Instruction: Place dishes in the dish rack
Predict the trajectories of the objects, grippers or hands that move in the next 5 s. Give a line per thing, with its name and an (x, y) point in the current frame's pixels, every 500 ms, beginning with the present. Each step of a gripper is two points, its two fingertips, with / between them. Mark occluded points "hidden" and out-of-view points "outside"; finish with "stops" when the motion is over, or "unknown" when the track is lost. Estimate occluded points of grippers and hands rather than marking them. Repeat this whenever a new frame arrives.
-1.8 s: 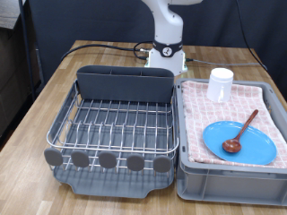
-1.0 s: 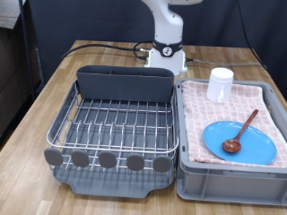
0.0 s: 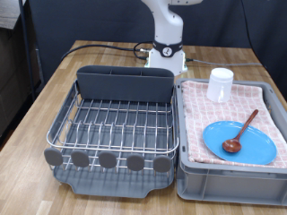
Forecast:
gripper: outside/(261, 0) (237, 13)/(274, 19) (242, 47)/(278, 52) (243, 57)/(278, 64) (254, 63)/outside (251, 81)/(285, 88) (245, 95)/(278, 103) (240, 104)/(272, 113) (233, 113)/(264, 122) (230, 121)/(260, 131) (232, 126)/(260, 136)

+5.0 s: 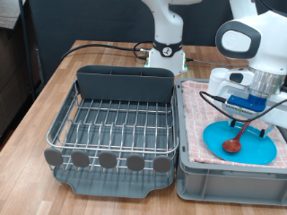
brown wooden spoon: (240, 133) (246, 134) (249, 128) (246, 109) (229, 94) (209, 82) (193, 67) (181, 59) (169, 52) (159, 49) (154, 53)
gripper: (232, 126)/(260, 136) (244, 130)/(252, 133) (247, 128)/(251, 129) (247, 108)/(251, 109) (239, 88)/(242, 90) (216, 80)/(218, 82) (197, 68)/(198, 70) (185, 61)/(185, 63) (173, 50)/(173, 52) (160, 49)/(160, 51) (159, 53)/(158, 54)

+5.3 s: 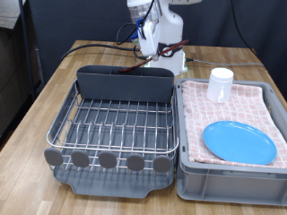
brown wooden spoon: (153, 58) (145, 65) (138, 77) stops
gripper: (157, 58)/(157, 59) (148, 66)/(148, 67) (140, 64)/(138, 69) (143, 51)/(139, 63) (164, 41)/(170, 53) (181, 39)/(199, 50) (195, 45)/(220, 53) (212, 51)/(241, 61) (219, 67)/(249, 75) (215, 89)/(246, 92) (214, 92)/(244, 93)

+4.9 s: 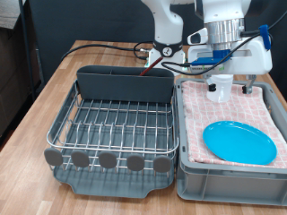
blue plate: (239, 143) (239, 143) (239, 143) (239, 143) (239, 143) (239, 143) (239, 143) (239, 143) (241, 143) (246, 143) (256, 143)
gripper: (214, 91)/(244, 93) (213, 95)/(243, 94) (211, 103)/(240, 104) (208, 110)/(236, 110) (208, 114)/(236, 114) (209, 118)/(237, 118) (210, 121)/(238, 121) (209, 122)/(238, 123) (209, 125)/(237, 126) (214, 127)/(235, 127) (224, 127)/(227, 127)

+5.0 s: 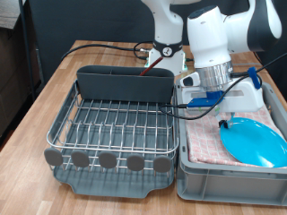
blue plate: (256, 143) (256, 143) (252, 142) (241, 135) (231, 124) (219, 108) (203, 88) (177, 77) (150, 75) (126, 74) (105, 76)
gripper: (224, 127)/(227, 127) (224, 127)/(226, 127) (221, 125)/(222, 125) (213, 118)/(214, 118) (204, 102)/(205, 102) (198, 87)/(198, 88) (180, 61)/(181, 62) (168, 54)/(168, 54) (124, 42)/(125, 42) (115, 41)/(116, 42) (94, 49)/(95, 49)

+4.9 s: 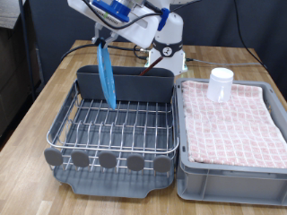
blue plate: (107, 76) (99, 77) (88, 77) (86, 86) (84, 95) (83, 102) (81, 109) (76, 113) stops
gripper: (98, 47)/(98, 47) (91, 49)/(91, 49) (82, 50)/(83, 50) (80, 61)/(81, 61) (79, 72)/(80, 72) (80, 79)/(80, 80) (81, 83)/(81, 83) (76, 81)/(92, 88) (75, 73)/(108, 78) (76, 52)/(111, 56) (80, 43)/(115, 46)

